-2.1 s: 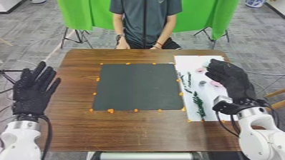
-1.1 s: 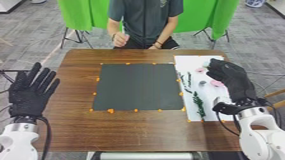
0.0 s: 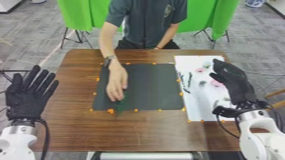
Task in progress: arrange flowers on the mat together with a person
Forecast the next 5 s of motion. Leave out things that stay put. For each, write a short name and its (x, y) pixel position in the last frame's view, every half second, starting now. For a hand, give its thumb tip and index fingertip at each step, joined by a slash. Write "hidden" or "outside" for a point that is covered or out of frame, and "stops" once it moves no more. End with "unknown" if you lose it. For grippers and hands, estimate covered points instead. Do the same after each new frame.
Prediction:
green leafy sprig: (121, 102) (112, 100) (113, 97) stops
branching sprig with yellow-green tips: (232, 105) (232, 105) (232, 105) (232, 105) (232, 105) (233, 106) (233, 107) (226, 101) (193, 89) (160, 87) (143, 94)
left robot hand: (17, 74)/(37, 66) (15, 75)/(35, 67) (14, 77)/(34, 69) (13, 77)/(33, 69) (14, 79)/(34, 70) (18, 79)/(38, 71) (20, 79)/(39, 71) (20, 77)/(39, 70) (22, 75)/(42, 68) (29, 74)/(47, 67) (36, 74)/(55, 68)
right robot hand: (211, 75)/(214, 60) (209, 74)/(212, 59) (220, 74)/(225, 56) (234, 86)/(244, 80) (234, 96)/(244, 92) (232, 108)/(240, 103) (235, 108)/(242, 101) (225, 101)/(233, 94) (192, 87)/(198, 81) (161, 85)/(166, 79) (141, 91)/(146, 84)
human hand on the left: (125, 87)/(122, 98) (116, 77)/(113, 86) (120, 35)/(116, 42) (127, 47)/(122, 49) (123, 48)/(118, 51) stops

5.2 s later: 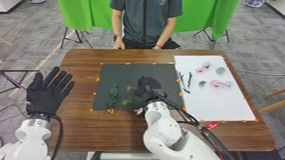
dark forked sprig: (185, 83) (185, 83) (185, 83) (185, 83) (185, 83) (185, 83) (185, 83) (185, 83) (185, 83) (179, 87) (170, 93)
left robot hand: (39, 74)/(57, 68) (36, 76)/(54, 70) (33, 79)/(51, 72) (32, 80)/(51, 73) (32, 80)/(51, 74) (32, 80)/(50, 74) (31, 80)/(50, 74) (18, 79)/(38, 71) (6, 78)/(27, 70) (3, 78)/(23, 70) (1, 80)/(22, 71)
right robot hand: (134, 93)/(139, 86) (136, 94)/(142, 88) (138, 97)/(146, 91) (142, 105)/(149, 98) (139, 106)/(146, 100) (142, 103)/(146, 97) (145, 100)/(145, 94) (173, 86)/(173, 75) (201, 73)/(207, 60) (203, 71)/(211, 57) (196, 71)/(203, 56)
human hand on the left: (124, 48)/(120, 51) (124, 48)/(120, 51) (124, 48)/(120, 51) (124, 48)/(120, 51) (124, 48)/(120, 51) (124, 48)/(120, 51) (124, 48)/(120, 51) (124, 48)/(120, 51) (131, 40)/(128, 44) (141, 50)/(140, 54) (150, 74)/(151, 79)

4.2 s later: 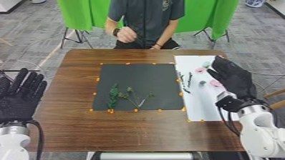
dark forked sprig: (185, 83) (176, 89) (166, 96) (161, 98) stops
blue-grey flower: (202, 84) (202, 84) (202, 84) (202, 84) (202, 84) (202, 84) (201, 84) (200, 85) (182, 83) (143, 76) (105, 83)
left robot hand: (4, 78)/(24, 69) (2, 79)/(23, 70) (1, 80)/(21, 71) (4, 81)/(24, 72) (21, 81)/(40, 72) (37, 81)/(55, 74) (45, 81)/(62, 75) (49, 81)/(67, 75) (43, 81)/(61, 75) (24, 80)/(43, 74) (29, 80)/(47, 73)
right robot hand: (208, 71)/(216, 57) (200, 71)/(208, 57) (192, 71)/(199, 56) (195, 71)/(198, 57) (199, 80)/(199, 66) (202, 88)/(203, 75) (202, 90)/(202, 79) (198, 88)/(197, 82) (181, 86)/(179, 81) (144, 78)/(141, 73) (107, 86)/(102, 80)
human hand on the left: (135, 35)/(134, 40) (144, 59)/(144, 64) (153, 83)/(155, 89) (149, 65)/(152, 71) (130, 46)/(129, 50) (124, 47)/(120, 50) stops

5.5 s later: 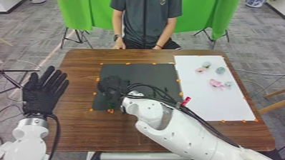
blue-grey flower: (103, 92) (107, 94) (110, 95) stops
large pink flower: (216, 84) (216, 84) (216, 84) (216, 84) (216, 84) (216, 84) (216, 84) (167, 76) (125, 73) (112, 83) (112, 83)
left robot hand: (34, 74)/(52, 67) (36, 77)/(53, 70) (37, 79)/(54, 73) (32, 79)/(50, 73) (15, 78)/(35, 70) (14, 79)/(35, 71) (13, 80)/(34, 71) (15, 79)/(35, 70) (14, 78)/(37, 70) (7, 77)/(37, 70) (13, 77)/(38, 71)
right robot hand: (105, 94)/(99, 88) (109, 97)/(105, 90) (111, 98)/(105, 87) (112, 85)/(108, 72) (151, 59)/(151, 46) (186, 65)/(187, 51) (222, 72)/(224, 56) (220, 75)/(224, 58) (220, 78)/(226, 61) (224, 85)/(233, 67) (231, 90)/(236, 74)
human hand on the left: (125, 48)/(121, 51) (125, 48)/(121, 51) (125, 48)/(121, 51) (125, 48)/(121, 51) (129, 48)/(126, 52) (150, 50)/(150, 54) (170, 52)/(174, 56) (146, 60)/(146, 65) (122, 60)/(118, 66) (108, 35)/(102, 40) (120, 46)/(116, 49)

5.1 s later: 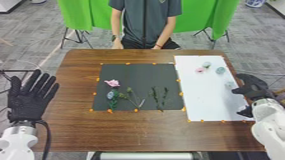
small pale blue flower: (228, 84) (228, 84) (220, 88) (172, 86) (124, 85) (120, 88) (124, 91) stops
left robot hand: (15, 77)/(38, 71) (20, 78)/(41, 71) (23, 79)/(44, 71) (28, 79)/(48, 72) (32, 80)/(52, 74) (37, 78)/(57, 72) (39, 77)/(59, 70) (39, 76)/(58, 70) (36, 77)/(56, 70) (29, 78)/(49, 71) (22, 79)/(43, 70)
right robot hand: (232, 91)/(237, 76) (227, 91)/(224, 79) (217, 91)/(216, 85) (171, 89)/(168, 83) (125, 88)/(120, 81) (120, 91)/(115, 83) (124, 94)/(120, 86) (123, 94)/(120, 86) (127, 90)/(123, 78) (148, 65)/(146, 51) (166, 67)/(166, 53)
human hand on the left: (122, 48)/(119, 51) (123, 48)/(119, 51) (123, 48)/(119, 51) (123, 48)/(119, 51) (123, 48)/(119, 51) (123, 48)/(119, 51) (123, 48)/(119, 51) (123, 48)/(119, 51) (123, 48)/(119, 51) (123, 48)/(119, 51) (126, 41)/(123, 45)

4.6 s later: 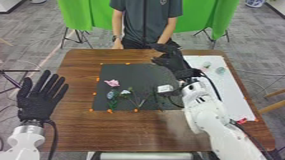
small pink flower: (200, 70) hidden hidden (200, 70) (172, 82) (143, 94) stops
round teal flower: (220, 71) (220, 71) (220, 71) (220, 71) (220, 71) (220, 71) hidden hidden hidden hidden (181, 73)
left robot hand: (28, 79)/(48, 71) (21, 78)/(42, 70) (15, 78)/(36, 69) (13, 78)/(34, 69) (17, 79)/(38, 71) (22, 80)/(42, 72) (25, 81)/(45, 73) (29, 83)/(48, 75) (30, 84)/(49, 76) (31, 85)/(50, 77) (34, 84)/(52, 77)
right robot hand: (152, 60)/(150, 45) (170, 69)/(170, 55) (187, 79)/(190, 64) (194, 81)/(198, 66) (195, 82)/(199, 67) (196, 80)/(199, 63) (203, 76)/(207, 58) (207, 76)/(212, 61) (202, 75)/(205, 63) (198, 74)/(199, 66) (183, 74)/(181, 69)
human hand on the left: (123, 48)/(119, 51) (126, 40)/(124, 44) (130, 31)/(129, 37) (178, 53)/(179, 58) (170, 72)/(171, 78) (136, 62)/(133, 68) (124, 41)/(120, 47) (124, 48)/(120, 51) stops

